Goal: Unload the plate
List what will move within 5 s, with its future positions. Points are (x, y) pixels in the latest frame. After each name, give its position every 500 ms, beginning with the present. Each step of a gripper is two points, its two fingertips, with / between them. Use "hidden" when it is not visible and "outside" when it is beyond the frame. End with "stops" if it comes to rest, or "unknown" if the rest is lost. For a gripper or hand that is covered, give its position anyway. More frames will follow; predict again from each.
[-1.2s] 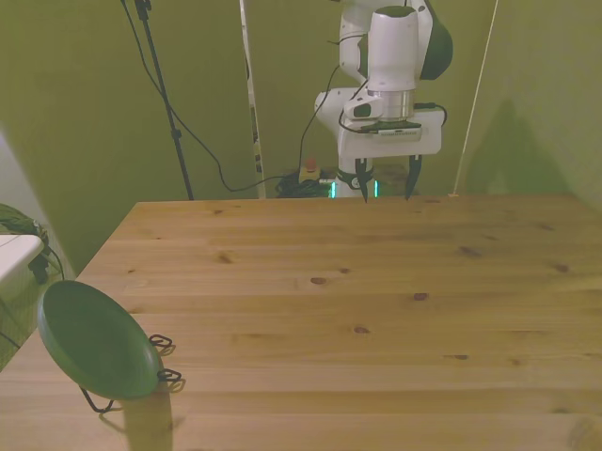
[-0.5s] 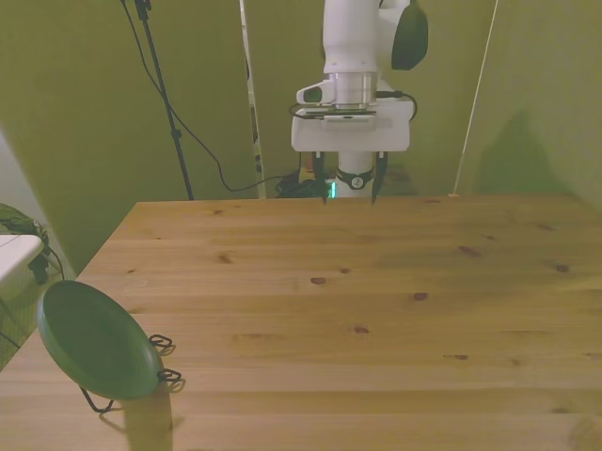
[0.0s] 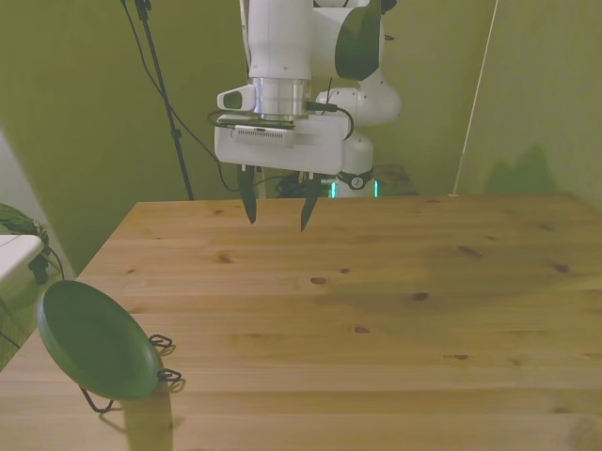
black wire plate stand: (119, 366) (119, 366) (119, 366) (119, 366) (119, 366) (119, 366) (119, 366) (119, 366) (119, 366) (121, 369) (128, 377)
gripper: (254, 220)/(299, 228) (220, 234)/(266, 247) (129, 231)/(171, 255) (52, 209)/(86, 237) (62, 252)/(99, 274) (65, 276)/(108, 293) (40, 280)/(90, 296) (35, 282)/(86, 299) (41, 286)/(78, 299) (56, 296)/(72, 302) (70, 308)/(72, 308)

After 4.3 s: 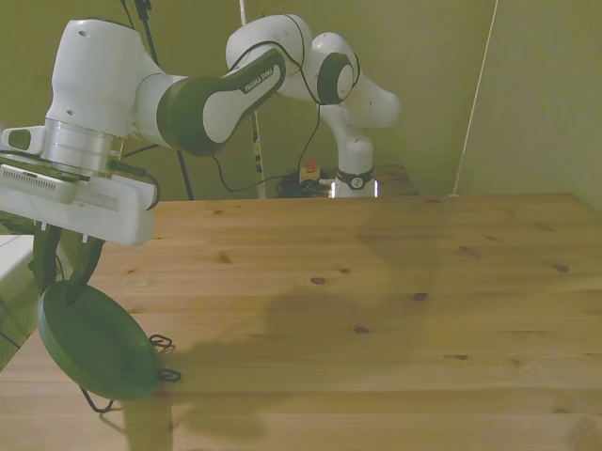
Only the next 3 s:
green plate: (100, 340) (96, 343) (93, 347) (126, 304) (258, 259) (272, 266) (287, 272)
black wire plate stand: (119, 366) (125, 374) (132, 381) stops
gripper: (49, 291)/(76, 300) (66, 306)/(72, 308) (62, 295)/(62, 295) (90, 251)/(90, 251) (212, 224)/(212, 224) (261, 233)/(261, 233) (255, 249)/(255, 249)

